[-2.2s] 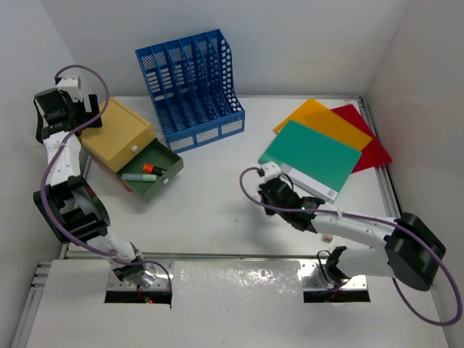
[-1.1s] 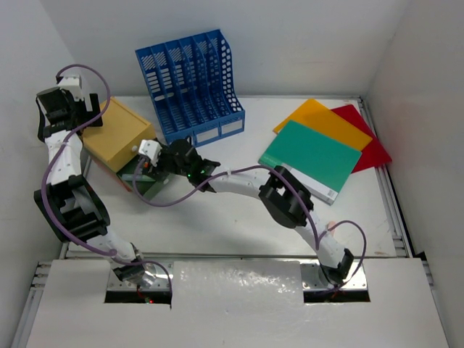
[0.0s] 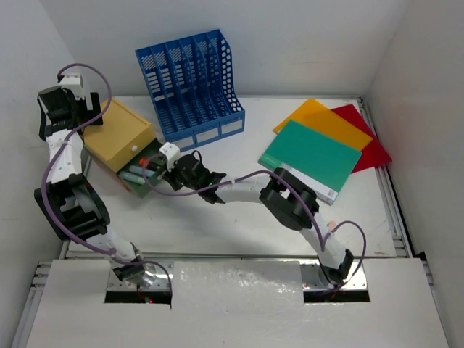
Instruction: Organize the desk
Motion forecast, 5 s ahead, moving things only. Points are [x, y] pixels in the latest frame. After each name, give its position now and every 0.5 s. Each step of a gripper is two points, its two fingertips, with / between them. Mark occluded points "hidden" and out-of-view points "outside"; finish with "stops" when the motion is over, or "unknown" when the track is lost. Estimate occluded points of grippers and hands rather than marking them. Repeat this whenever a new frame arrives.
green drawer: [138, 162] [126, 151] [122, 148] stops
robot's left gripper: [68, 115]/[97, 114] [69, 113]/[98, 113] [69, 113]/[98, 113] [70, 112]/[98, 112] [70, 112]/[98, 112] [69, 111]/[98, 112] [81, 108]/[106, 105] [88, 112]/[111, 109] [74, 103]/[99, 97] [82, 114]/[104, 107] [91, 114]/[112, 110]
robot's right gripper: [163, 176]/[164, 176] [146, 166]/[147, 166] [144, 163]/[145, 162] [144, 169]/[149, 164] [144, 175]/[151, 169] [143, 174]/[149, 169] [148, 178]/[155, 172] [154, 175]/[160, 170] [158, 181]/[164, 176] [147, 169]/[153, 164] [152, 176]/[158, 170]

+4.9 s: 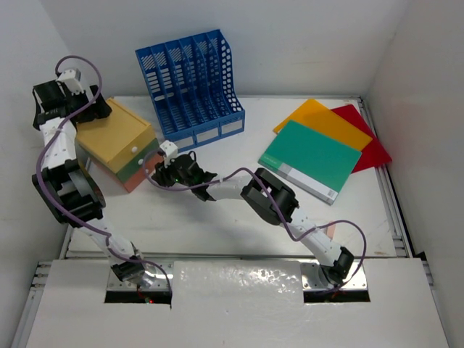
robot's right gripper: [153, 176]/[159, 171] [152, 177]/[159, 171] [151, 175]/[157, 167] [152, 174]/[153, 172] [167, 184]/[168, 183] [156, 179]/[162, 172] [151, 181]/[157, 174] [152, 179]/[157, 172] [151, 177]/[156, 170] [148, 175]/[154, 166] [149, 173]/[152, 167]

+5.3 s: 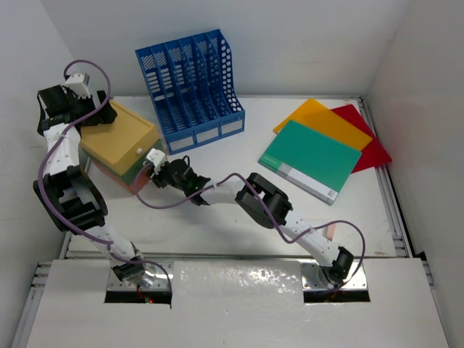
salmon red drawer: [129, 161] [128, 160] [128, 159] [128, 159] [140, 166] [147, 170] stops
pink eraser: [330, 231] [330, 231] [330, 231] [330, 231] [330, 231] [330, 231] [330, 231] [330, 231] [321, 230] [303, 224] [174, 151]
robot's right gripper: [147, 173]/[151, 167] [148, 170]/[151, 166] [149, 171]/[152, 167] [151, 169]/[152, 168] [163, 176]/[164, 175] [182, 195]/[193, 181] [253, 191]/[278, 181] [318, 212]/[345, 220] [322, 224]/[333, 228] [298, 219]/[303, 220] [156, 137]/[160, 135]

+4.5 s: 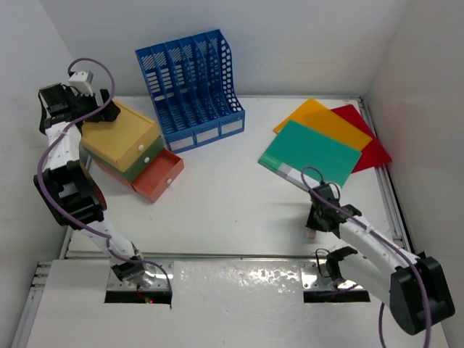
salmon red drawer: [148, 170] [148, 170] [148, 170] [147, 171] [146, 171] [140, 166] [133, 161] [128, 157] stops
pink eraser: [312, 229] [175, 150] [165, 162] hidden hidden hidden hidden hidden hidden hidden hidden
robot's left gripper: [99, 109]/[120, 111] [98, 110]/[120, 110] [98, 110]/[120, 110] [98, 109]/[120, 109] [97, 107]/[119, 107] [97, 106]/[120, 106] [97, 105]/[119, 105] [96, 104]/[118, 104] [93, 105]/[118, 104] [91, 109]/[116, 108] [107, 100]/[134, 105]
robot's right gripper: [308, 223]/[312, 225] [165, 136]/[169, 134] [160, 153]/[163, 152] [158, 155]/[164, 154] [152, 171]/[164, 164] [171, 185]/[172, 185] [153, 174]/[153, 174] [154, 168]/[155, 168] [213, 153]/[228, 143] [317, 171]/[341, 181] [326, 188]/[340, 203]

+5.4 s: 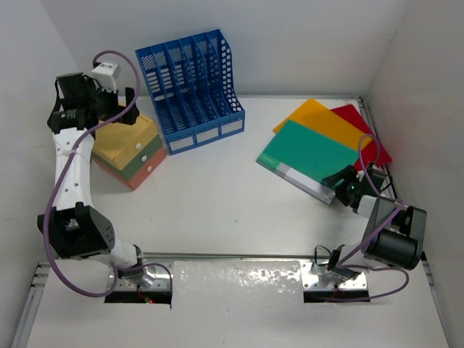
green folder: [308, 160] [302, 158] [299, 157] [295, 157] [292, 157] [291, 158] [290, 159] [286, 140] [284, 124] [284, 122] [276, 119]
robot's left gripper: [113, 105]/[140, 111] [173, 108]/[196, 124] [215, 148]/[223, 174] [208, 131]/[206, 153] [260, 158]/[250, 178] [262, 151]/[256, 171] [254, 154]/[252, 157] [257, 113]/[255, 116] [256, 104]/[255, 106] [255, 107]/[254, 110] [252, 109]/[250, 111]
robot's right gripper: [324, 180]/[333, 192] [320, 191]/[321, 191] [318, 184]/[318, 184] [317, 178]/[318, 179] [314, 177]/[314, 178] [313, 179]/[313, 180] [317, 182]/[322, 187] [322, 164]/[339, 163] [285, 170]/[301, 157] [284, 162]/[298, 149] [288, 153]/[301, 142]

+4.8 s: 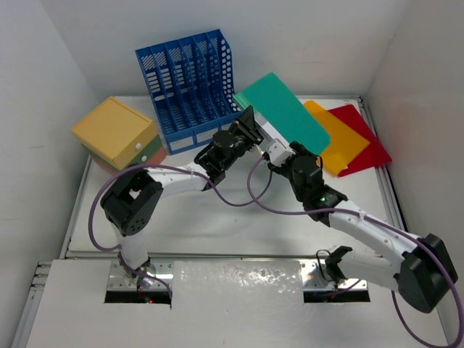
green folder: [282, 120] [269, 114] [268, 111] [271, 115] [270, 116] [272, 118] [291, 105] [290, 103] [284, 102] [279, 49] [241, 25]
robot's left gripper: [254, 108]/[252, 110] [244, 105]/[243, 108] [243, 102]/[242, 105] [253, 115]/[252, 117] [250, 112]/[249, 114] [257, 114]/[249, 121] [248, 92]/[242, 117] [219, 98]/[227, 127] [209, 103]/[214, 130] [141, 79]/[173, 99] [101, 97]/[136, 100]
robot's right gripper: [288, 156]/[301, 144] [282, 147]/[296, 134] [279, 143]/[294, 128] [275, 144]/[287, 132] [273, 134]/[278, 129] [282, 134]/[284, 133] [299, 125]/[302, 124] [296, 126]/[299, 125] [291, 117]/[294, 116] [293, 66]/[296, 65] [260, 26]/[263, 25]

